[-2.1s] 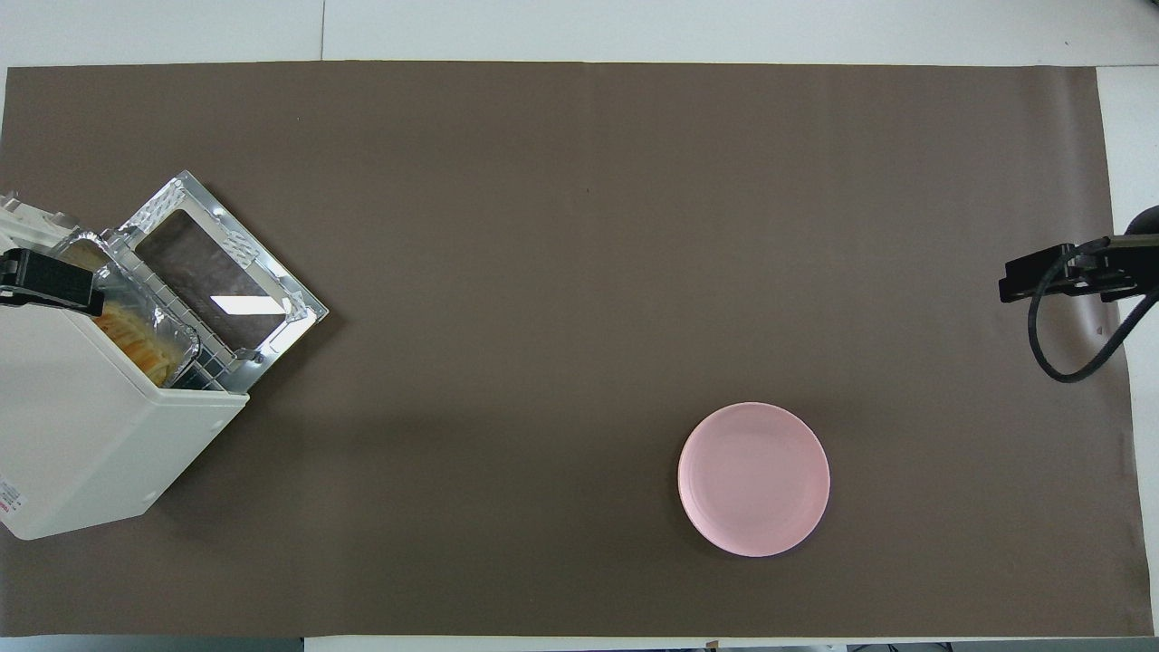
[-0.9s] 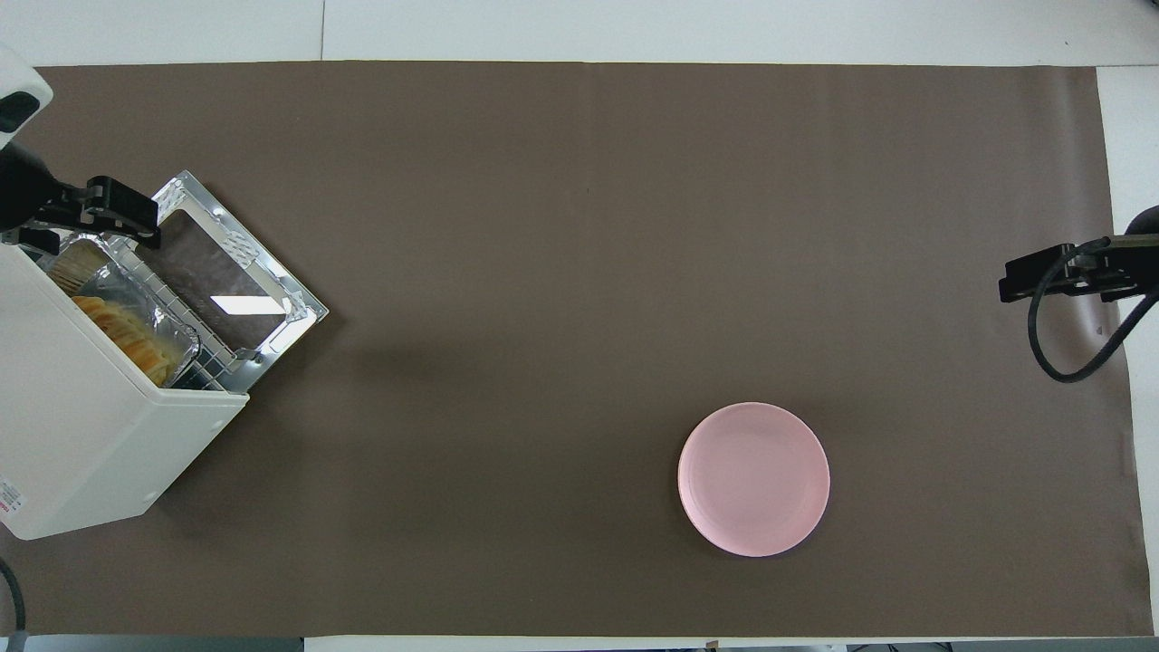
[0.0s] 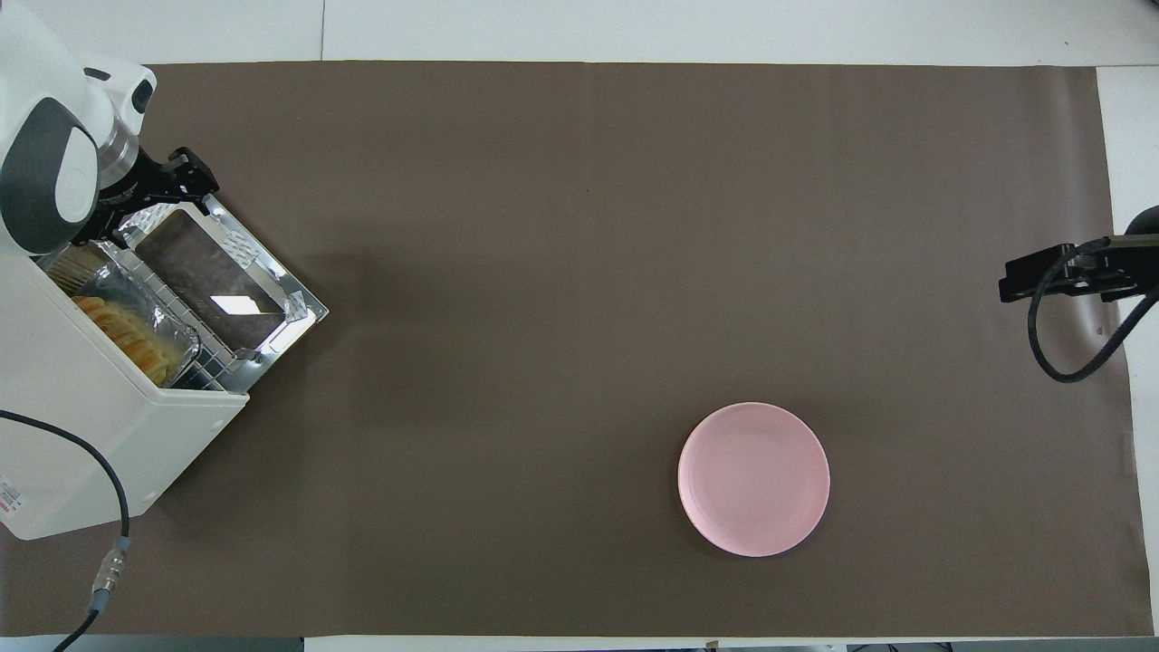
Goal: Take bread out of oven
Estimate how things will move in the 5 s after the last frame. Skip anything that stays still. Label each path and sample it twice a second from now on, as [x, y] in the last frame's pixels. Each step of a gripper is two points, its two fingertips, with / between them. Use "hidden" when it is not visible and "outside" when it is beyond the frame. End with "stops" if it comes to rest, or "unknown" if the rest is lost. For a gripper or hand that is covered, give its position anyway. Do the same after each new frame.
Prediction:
aluminium foil tray: [116, 310] [116, 310] [116, 310] [116, 310] [138, 305] [199, 293] [308, 281] [410, 271] [477, 291] [543, 314] [563, 331]
golden ridged bread roll: [119, 335] [119, 335] [119, 335] [119, 335] [139, 323] [197, 302] [305, 290] [401, 280] [467, 297] [530, 320] [551, 337]
robot's left gripper: [196, 207]/[120, 238] [199, 243]/[125, 275] [200, 262]/[126, 294] [202, 272]/[141, 300] [184, 290]/[175, 294] [267, 244]/[266, 244] [399, 250]/[398, 251] [460, 253]/[459, 253] [542, 289]/[541, 289] [598, 330]/[597, 330] [615, 318]/[574, 318]

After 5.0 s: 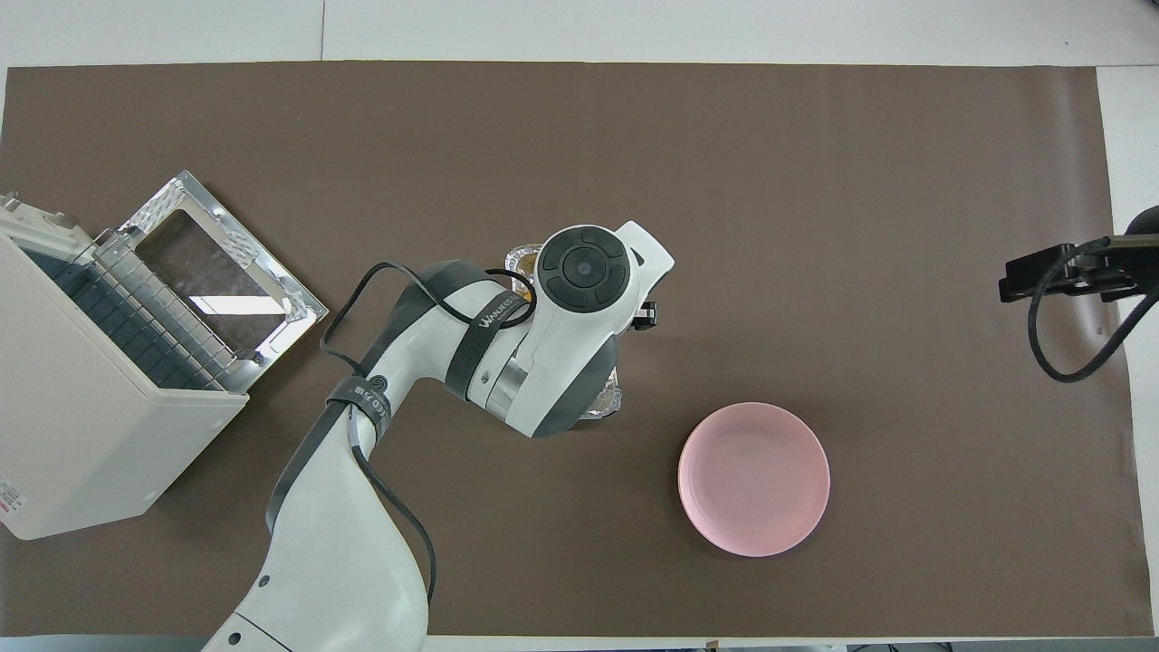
aluminium foil tray: [563, 331] [563, 331] [563, 331] [563, 331] [563, 331] [563, 331] [566, 327] [614, 291] [749, 253] [755, 281] [755, 281]
golden ridged bread roll: [551, 337] [551, 337] [551, 337] [551, 337] [551, 337] [551, 337] [554, 332] [603, 295] [729, 262] [733, 288] [733, 288]
robot's left gripper: [615, 318]/[574, 318] [489, 235]/[417, 254] [239, 235]/[157, 259] [130, 300]/[35, 324] [143, 320]/[48, 341] [132, 342]/[35, 360] [132, 348]/[36, 361] [130, 342]/[33, 356] stops
robot's right gripper: [1102, 288]/[1007, 289] [1101, 289]/[1006, 291] [1027, 287]/[933, 299] [765, 284]/[682, 290] [633, 313]/[566, 304] [638, 330]/[583, 316] [619, 340]/[602, 336] [656, 294]/[655, 294] [794, 260]/[793, 260] [794, 288]/[786, 287] [830, 251]/[771, 247]

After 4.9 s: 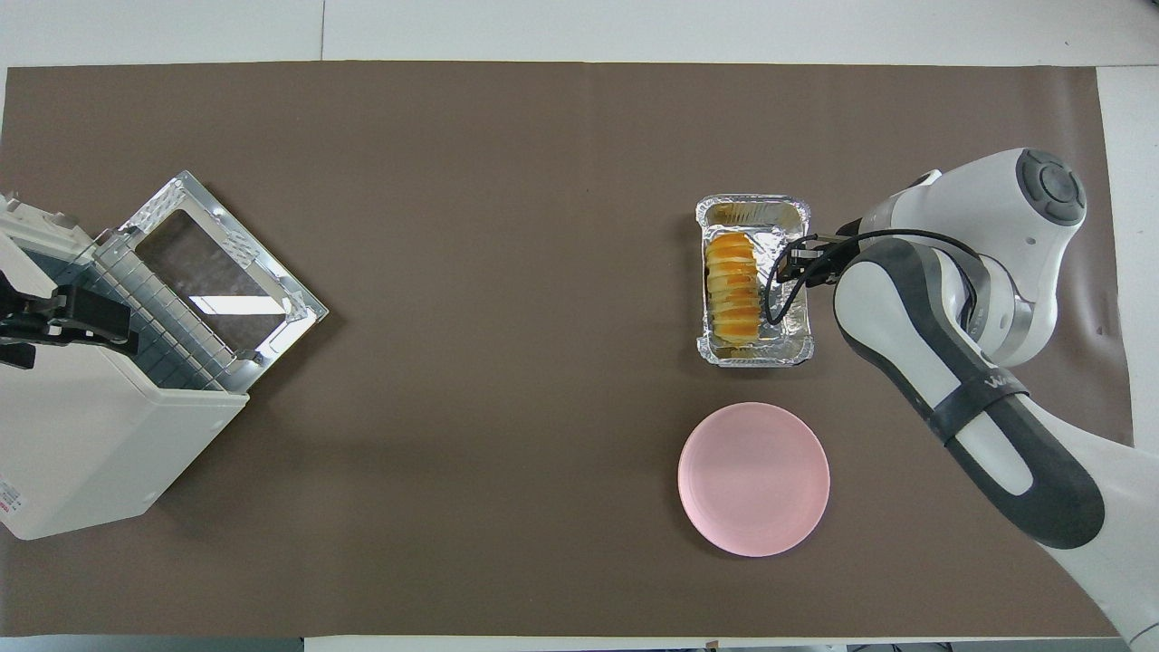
golden ridged bread roll: [733, 288] [733, 288] [733, 288] [734, 288] [749, 285] [782, 346] [779, 434] [765, 491] [755, 488] stops
robot's right gripper: [828, 258]/[786, 255] [772, 263]/[710, 255] [776, 273]/[717, 264] [759, 284]/[720, 278] [754, 279]/[745, 278] [788, 351]/[781, 351] [777, 469]/[770, 469] [766, 483]/[760, 483] [765, 482]/[734, 480] [849, 410]/[771, 400] [994, 335]/[901, 338]

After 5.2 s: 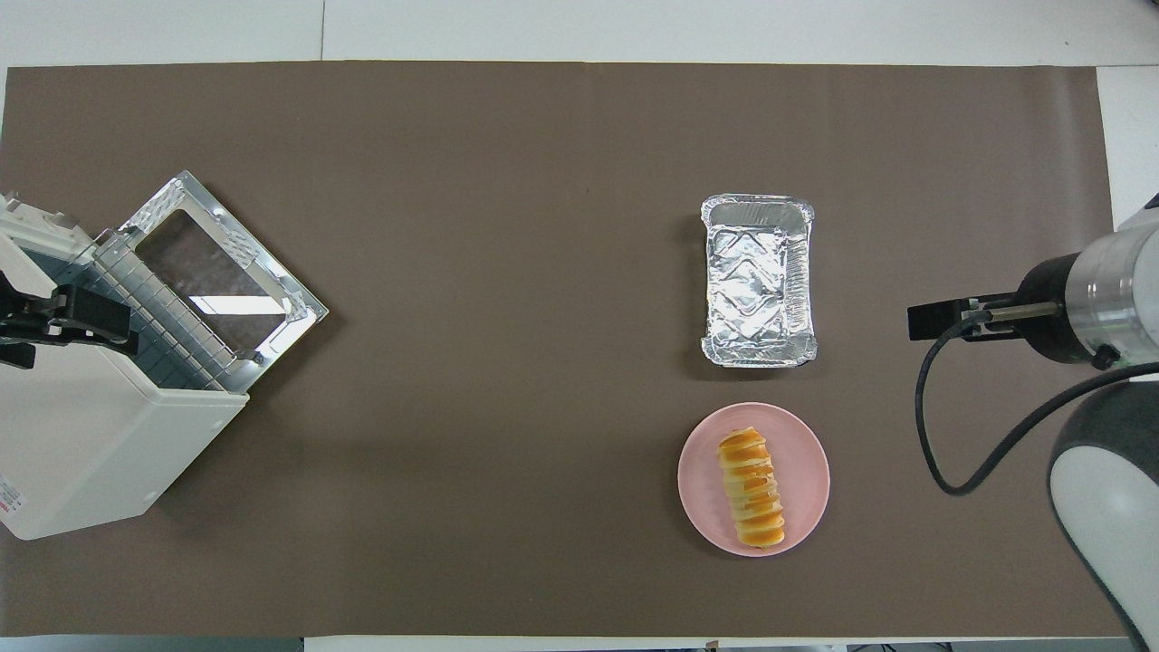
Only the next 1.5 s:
robot's right gripper: [1019, 310]/[923, 317] [1055, 285]/[957, 289] [1062, 298]/[963, 300] [1072, 294]/[973, 300]

